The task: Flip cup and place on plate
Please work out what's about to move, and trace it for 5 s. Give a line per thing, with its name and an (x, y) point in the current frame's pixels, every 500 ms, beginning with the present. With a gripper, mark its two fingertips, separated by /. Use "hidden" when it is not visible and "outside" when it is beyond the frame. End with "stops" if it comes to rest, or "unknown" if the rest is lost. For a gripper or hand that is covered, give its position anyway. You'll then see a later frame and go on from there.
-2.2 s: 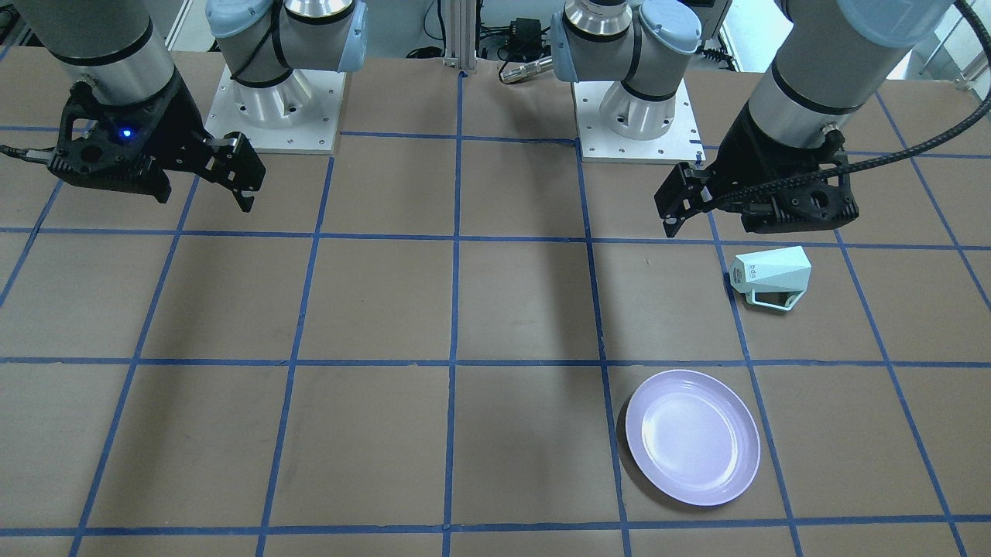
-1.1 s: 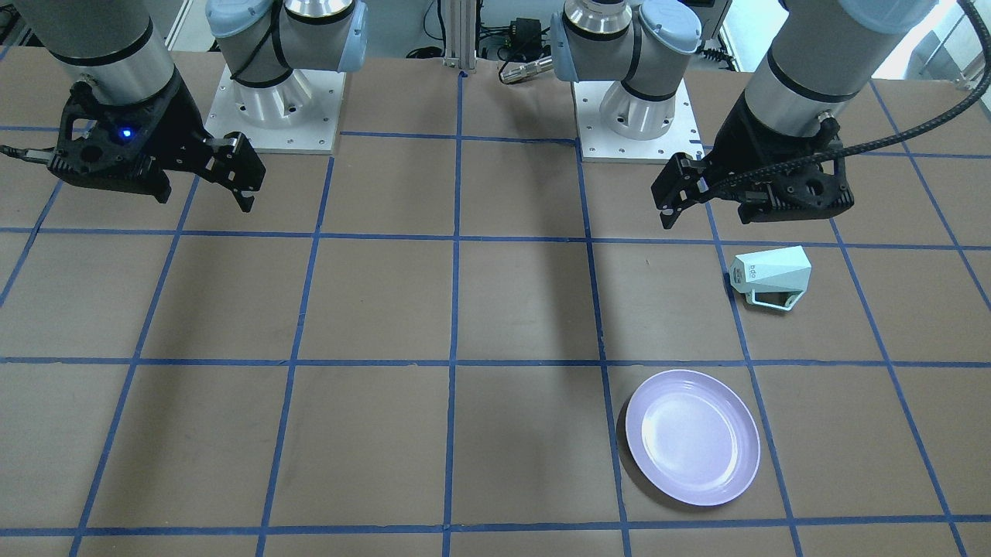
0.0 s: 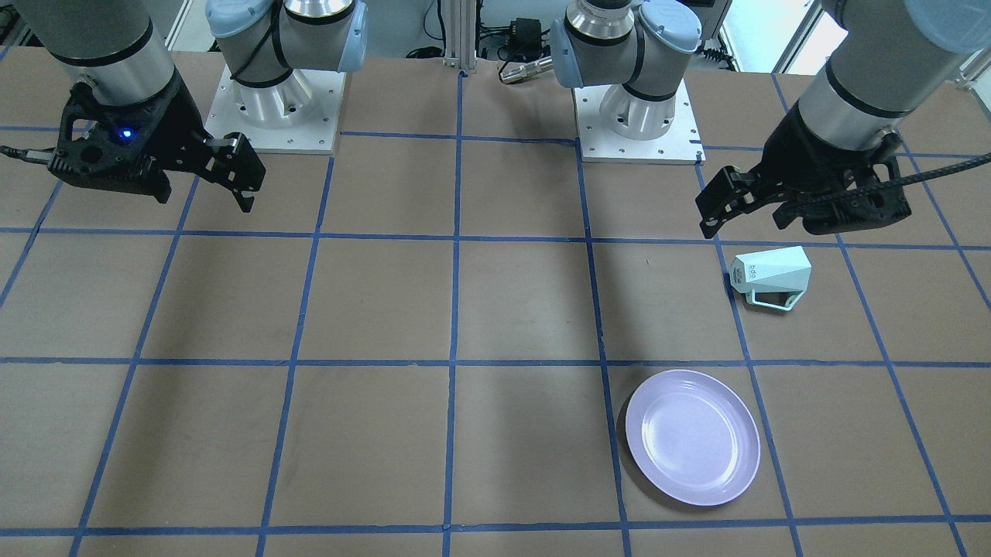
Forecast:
robot's left gripper: (772, 225)/(706, 234) (826, 218)/(765, 231) (884, 218)/(828, 229) (898, 218)/(846, 226) (886, 226)/(845, 230) (877, 234)/(842, 235) (862, 247)/(831, 247) (838, 256)/(812, 255) (812, 261)/(789, 260) (798, 264)/(778, 262) (783, 268)/(772, 268)

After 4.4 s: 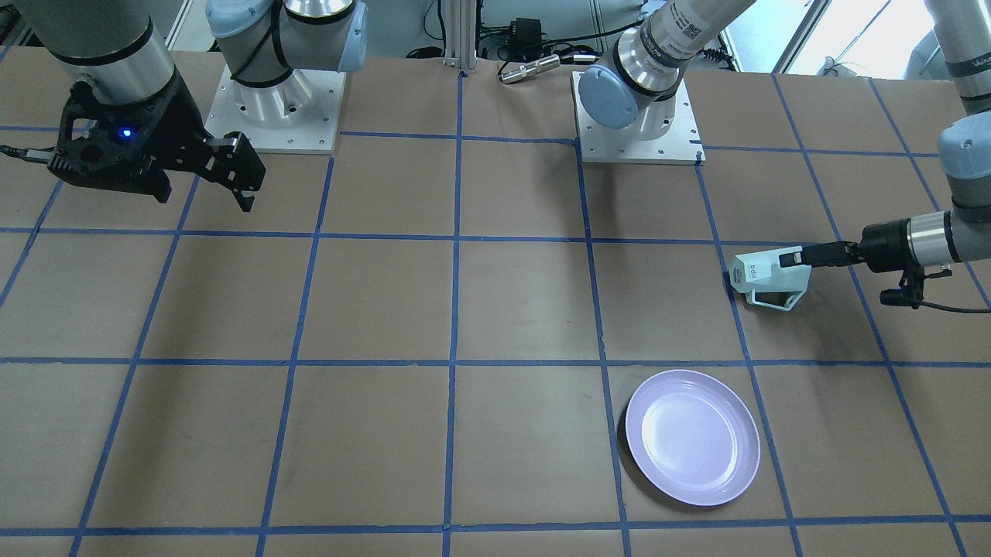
mint green faceted cup: (771, 275) (774, 275) (778, 274) (812, 278) (845, 281) (874, 288) (824, 343) (774, 398) (740, 426) (716, 435) (707, 436)
robot's left gripper: (800, 263)/(780, 261) (784, 267)/(772, 266) (787, 270)/(780, 270) (801, 273)/(799, 274) (830, 271)/(827, 271) (864, 287)/(860, 287) (808, 338)/(802, 338) (755, 382)/(749, 381) (709, 415)/(703, 413) (689, 422)/(683, 420) (685, 426)/(677, 424)

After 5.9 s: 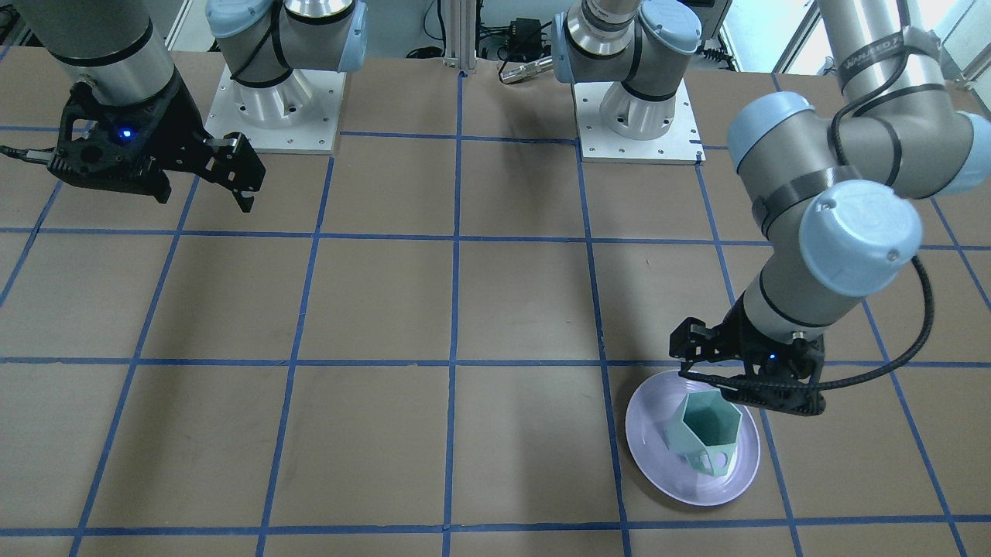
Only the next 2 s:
robot's left gripper: (756, 379)/(686, 367) (792, 323)/(717, 319) (770, 287)/(697, 294) (722, 273)/(647, 275) (726, 265)/(651, 260)

